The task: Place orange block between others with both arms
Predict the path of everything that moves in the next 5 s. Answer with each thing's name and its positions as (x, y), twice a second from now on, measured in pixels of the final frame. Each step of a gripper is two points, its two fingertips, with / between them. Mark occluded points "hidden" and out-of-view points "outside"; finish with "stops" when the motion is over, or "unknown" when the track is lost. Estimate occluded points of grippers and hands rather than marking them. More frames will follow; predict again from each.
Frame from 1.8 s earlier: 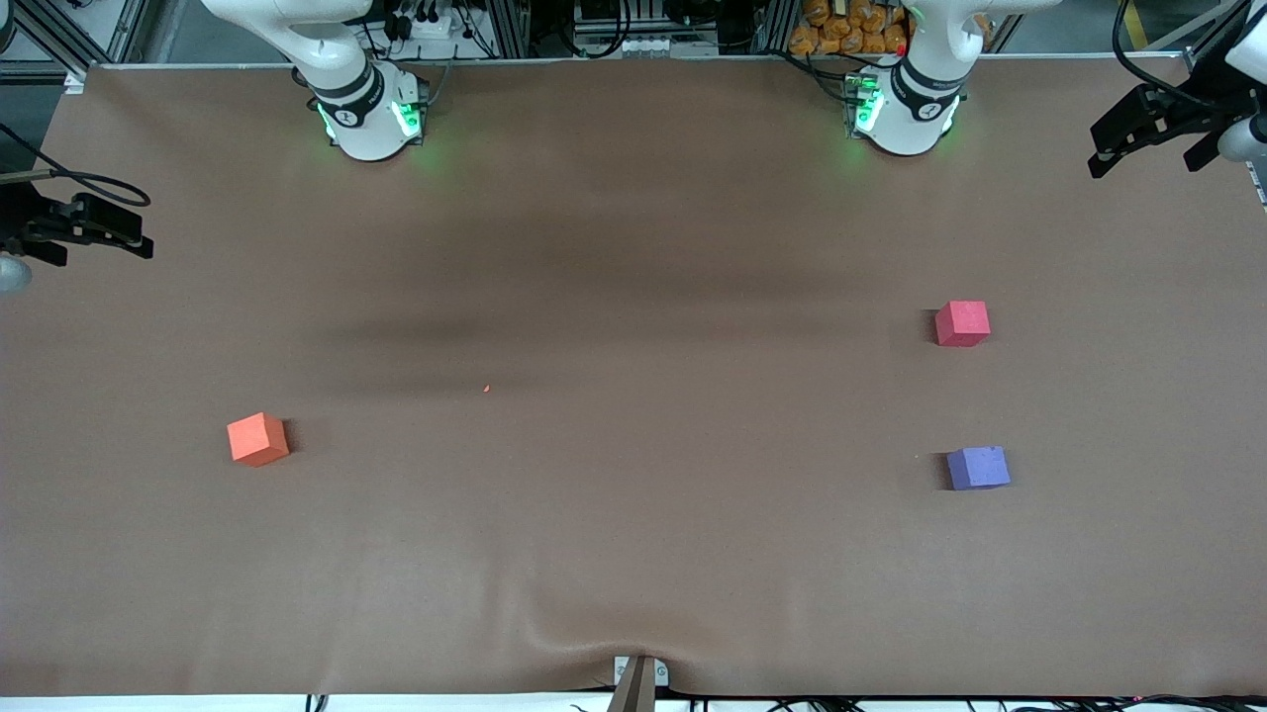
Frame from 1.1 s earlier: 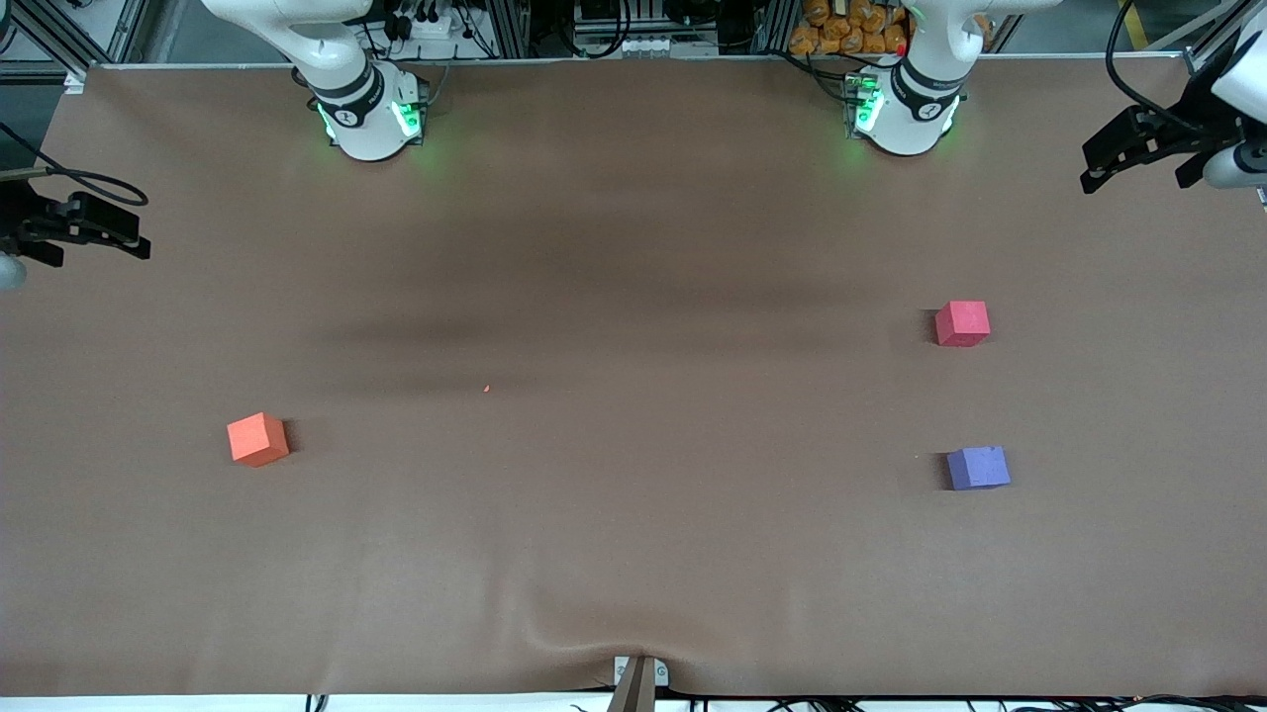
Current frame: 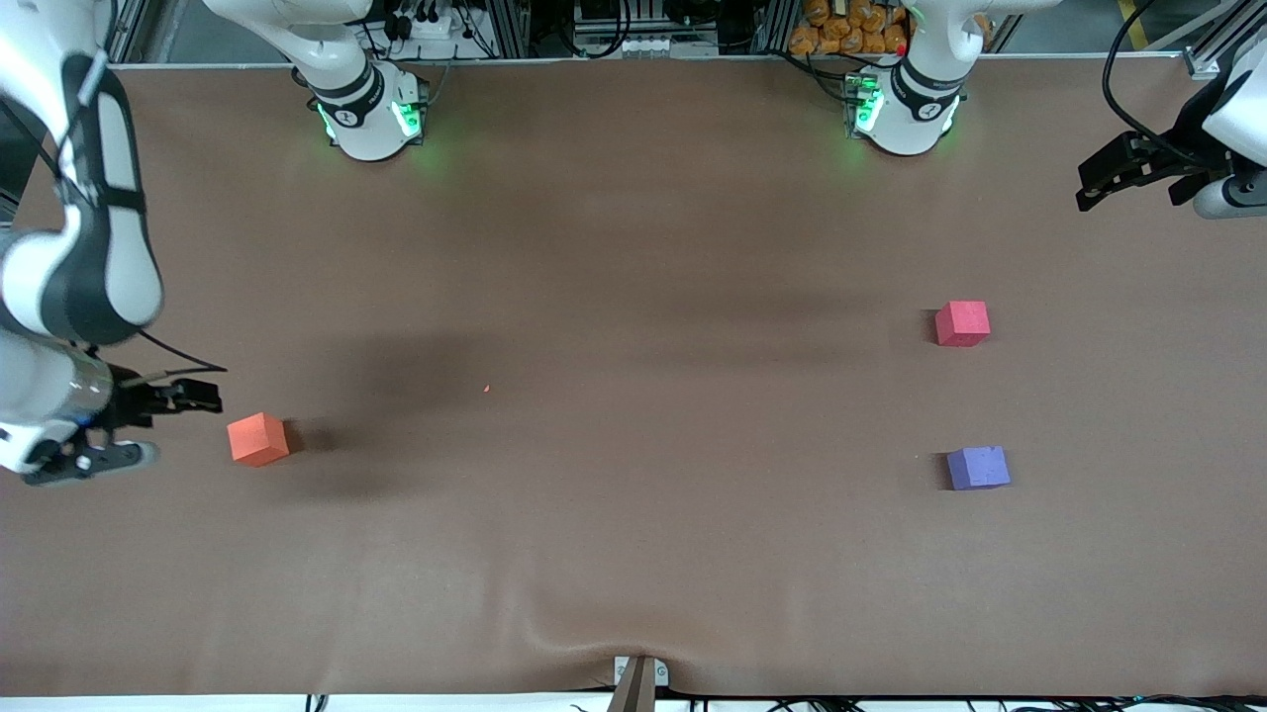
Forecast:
orange block: (257, 439) (257, 439) (258, 439) (259, 439) (269, 462) (394, 458) (545, 422) (639, 388) stops
robot's left gripper: (1083, 204)/(1168, 198) (1079, 205)/(1162, 199) (1077, 207)/(1160, 202) (1076, 209)/(1158, 203) (1075, 209)/(1158, 203) (1077, 210)/(1159, 204) (1080, 212)/(1162, 206) (1079, 213)/(1160, 206) (1073, 216)/(1154, 210) (1056, 223)/(1135, 217) (1037, 227)/(1114, 224)
robot's right gripper: (152, 421)/(216, 407) (205, 456)/(256, 426) (222, 457)/(269, 426) (230, 454)/(272, 427) (240, 466)/(267, 450) (364, 475)/(391, 461) (545, 419)/(572, 411) (623, 384)/(650, 380) (623, 379)/(662, 375) (600, 380)/(651, 374) (443, 369)/(502, 365)

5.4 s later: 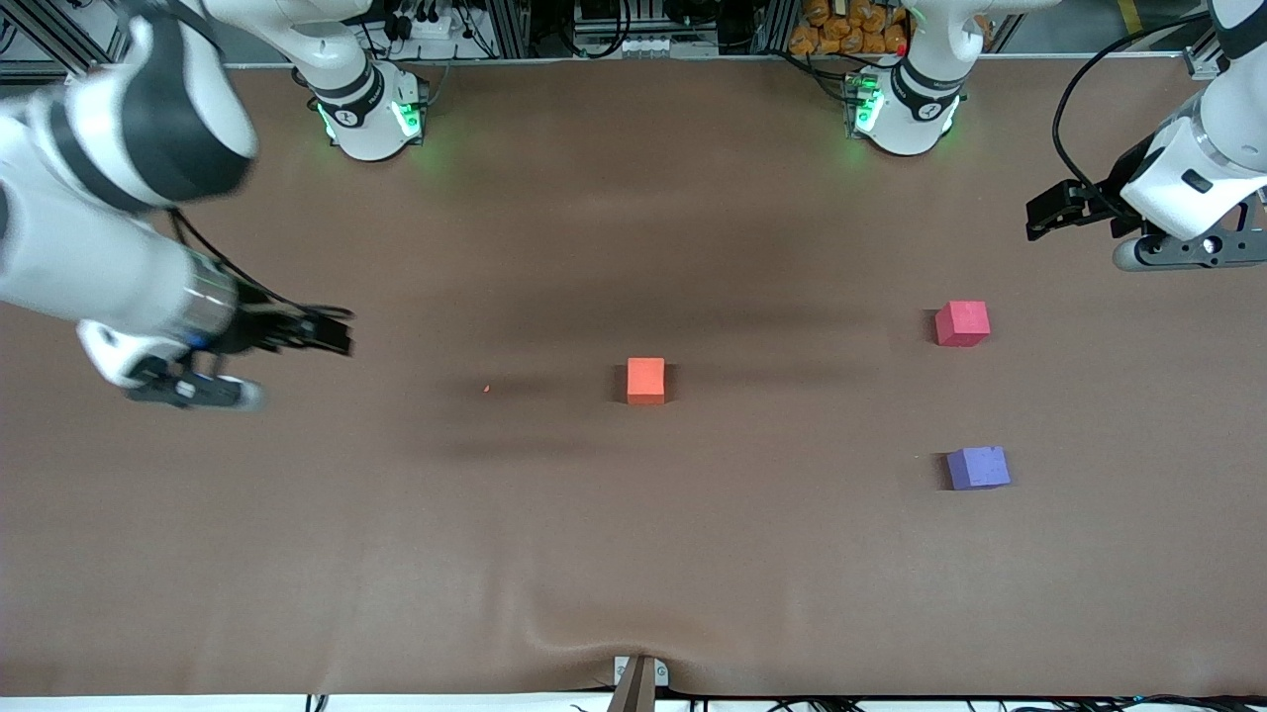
orange block: (645, 380) (645, 380) (645, 380) (645, 380) (645, 380) hidden hidden (645, 380) (701, 377) (805, 373) (908, 368)
robot's left gripper: (1033, 234)/(1110, 230) (1013, 242)/(1089, 238) (938, 275)/(1009, 267) (771, 327)/(833, 315) (664, 375)/(723, 368) (629, 379)/(685, 379) (624, 380)/(676, 380) (616, 373)/(665, 374) (638, 383)/(669, 383) (766, 397)/(800, 393) (916, 352)/(951, 353)
robot's right gripper: (278, 342)/(344, 345) (120, 295)/(196, 288) (87, 297)/(164, 287) (88, 298)/(165, 286) (84, 297)/(161, 286) (78, 296)/(157, 285) (78, 289)/(157, 277) (83, 289)/(162, 276) (86, 289)/(166, 276) stops

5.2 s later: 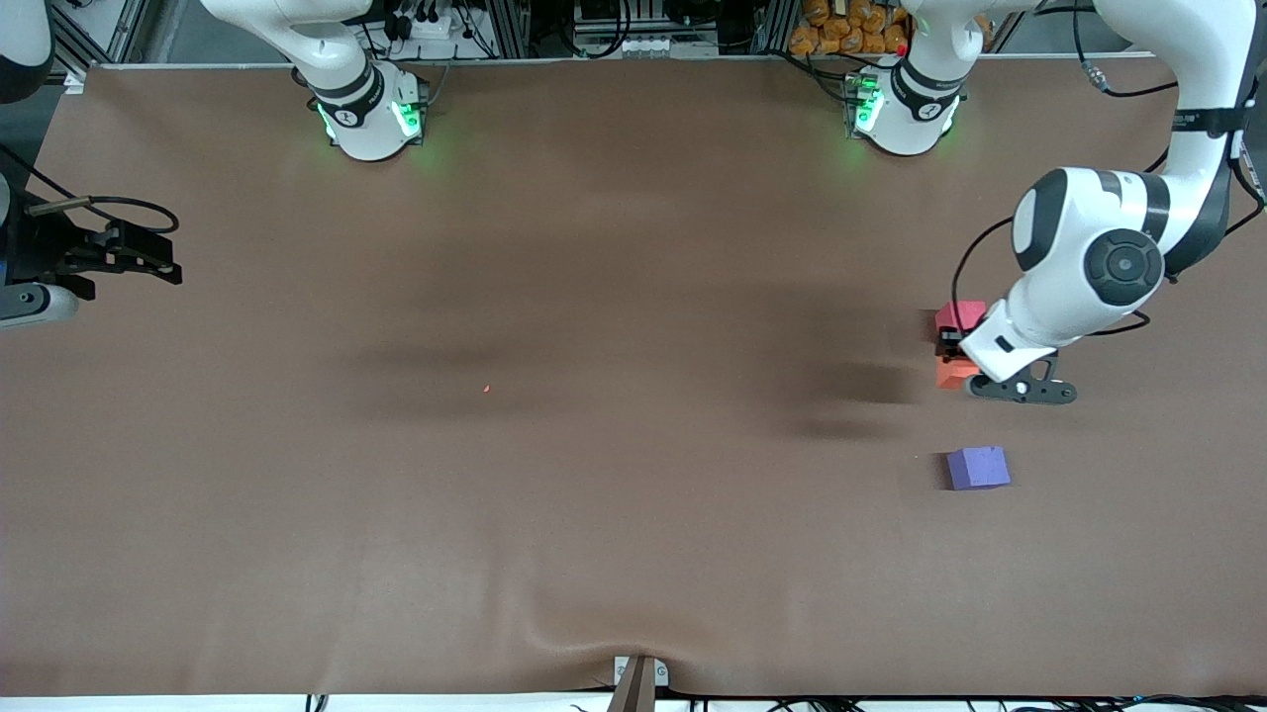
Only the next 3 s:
orange block: (960, 366) (975, 390) stops
robot's left gripper: (948, 359)/(982, 362) (967, 378)/(997, 384) (960, 385)/(990, 391) (961, 394)/(1012, 401) (1022, 392)/(1087, 398) (1089, 359)/(1166, 360) unknown

